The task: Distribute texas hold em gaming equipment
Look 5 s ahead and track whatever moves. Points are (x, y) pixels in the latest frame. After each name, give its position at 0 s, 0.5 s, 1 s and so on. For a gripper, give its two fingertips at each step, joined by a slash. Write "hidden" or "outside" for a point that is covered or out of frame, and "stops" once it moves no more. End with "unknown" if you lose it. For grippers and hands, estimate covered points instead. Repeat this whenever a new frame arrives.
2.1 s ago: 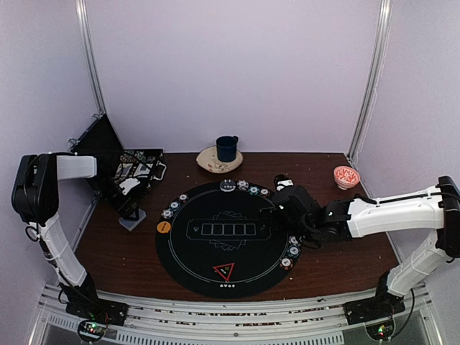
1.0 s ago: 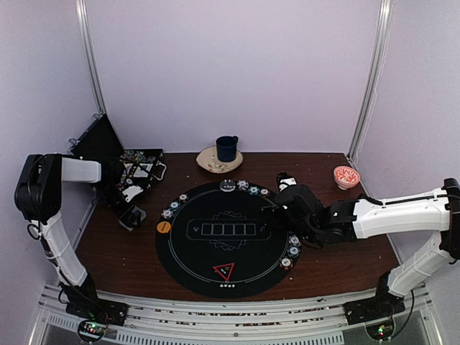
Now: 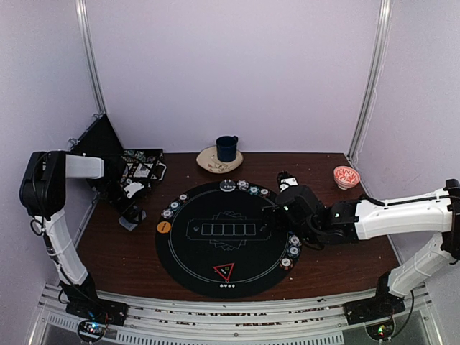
right gripper: (263, 208)/(263, 227) (263, 208)/(264, 227) (263, 209)/(264, 228) (261, 210)/(263, 229) (259, 212)/(261, 231) (258, 213)/(260, 231) (258, 213)/(260, 231) (258, 213)/(260, 231) (239, 212)/(242, 231) (202, 209)/(203, 229) (188, 207)/(188, 226)

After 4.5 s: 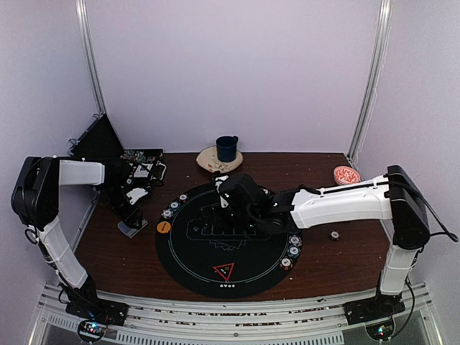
deck of blue-backed cards: (133, 226) (137, 222) (143, 220) (155, 223) (162, 227) (165, 232) (167, 236) (167, 237) (175, 238) (183, 228) (184, 228)
left gripper: (129, 225)/(141, 228) (132, 222)/(144, 223) (137, 220)/(150, 220) (146, 224)/(161, 222) (152, 229)/(167, 226) (155, 234)/(170, 230) (157, 237)/(172, 234) (157, 238)/(172, 236) (163, 241)/(176, 232) (173, 241)/(182, 221) (180, 243)/(190, 218)
right gripper: (202, 209)/(203, 229) (188, 207)/(188, 226) (178, 206)/(178, 225) (177, 208)/(178, 226) (176, 211)/(178, 227) (174, 214)/(177, 228) (171, 215)/(175, 228) (171, 219)/(173, 229) (178, 222)/(180, 229) (185, 217)/(189, 222) (186, 218)/(190, 223)

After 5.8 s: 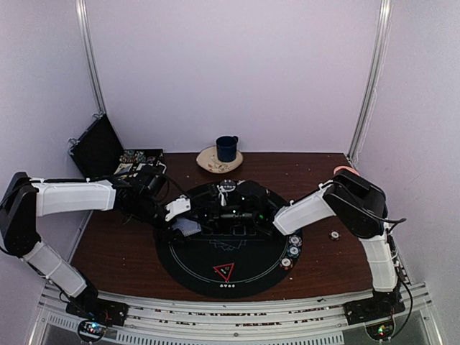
left gripper: (183, 242)/(195, 216) (184, 241)/(194, 214) (186, 240)/(193, 211) (186, 239)/(192, 209) (187, 239)/(193, 210) (188, 239)/(194, 210) (192, 240)/(198, 211) stops
right gripper: (187, 216)/(190, 223) (187, 216)/(191, 223) (188, 216)/(191, 223) (188, 216)/(191, 223) (188, 217)/(192, 223) (190, 217)/(193, 224) (193, 220)/(197, 226) (192, 219)/(197, 225) (192, 222)/(197, 226) (194, 223)/(198, 226) (197, 221)/(201, 225)

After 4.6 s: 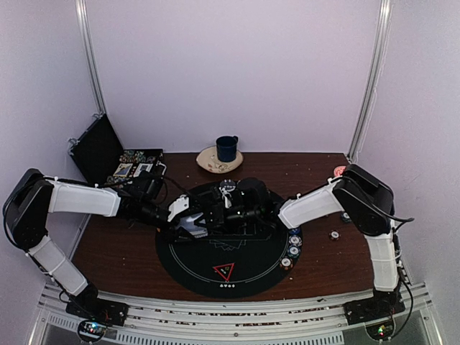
right gripper: (194, 223)/(198, 226) (197, 222)/(201, 225) (197, 222)/(201, 225) (199, 221)/(202, 225) (201, 217)/(205, 221) (201, 217)/(204, 221) (202, 218)/(206, 222) (210, 209)/(214, 217) (199, 219)/(205, 221) (194, 225)/(200, 224) (196, 225)/(201, 224)

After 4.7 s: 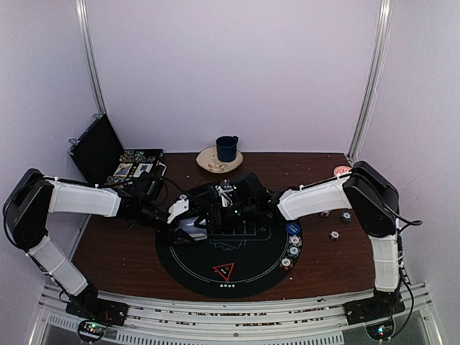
blue-backed playing card: hidden hidden (193, 225) (201, 219) (218, 207) (230, 208) (230, 206) (238, 207) (260, 209) (281, 212) (287, 211)
right gripper: (194, 225)/(200, 224) (197, 224)/(201, 224) (200, 224)/(203, 225) (209, 216)/(211, 218) (226, 203)/(227, 205) (237, 205)/(238, 207) (237, 202)/(238, 204) (245, 203)/(246, 205) (267, 205)/(268, 207) (288, 208)/(289, 210) (294, 208)/(297, 211)

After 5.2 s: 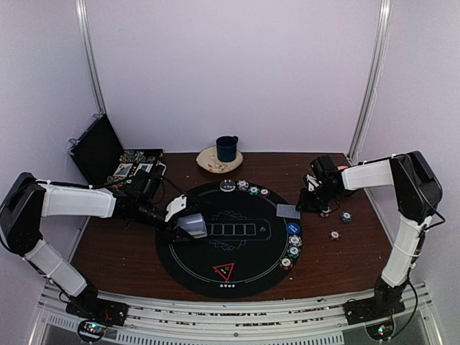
blue-backed playing card: hidden hidden hidden hidden hidden hidden (191, 226) (196, 225) (210, 218) (215, 217) (191, 232)
right gripper: (295, 208)/(300, 211) (283, 189)/(289, 196) (247, 198)/(254, 204) (211, 208)/(218, 213) (190, 216)/(196, 220) (189, 223)/(195, 223) (192, 225)/(196, 225) (200, 224)/(202, 226) (215, 215)/(216, 217) (220, 213)/(221, 215) (197, 227)/(199, 229)

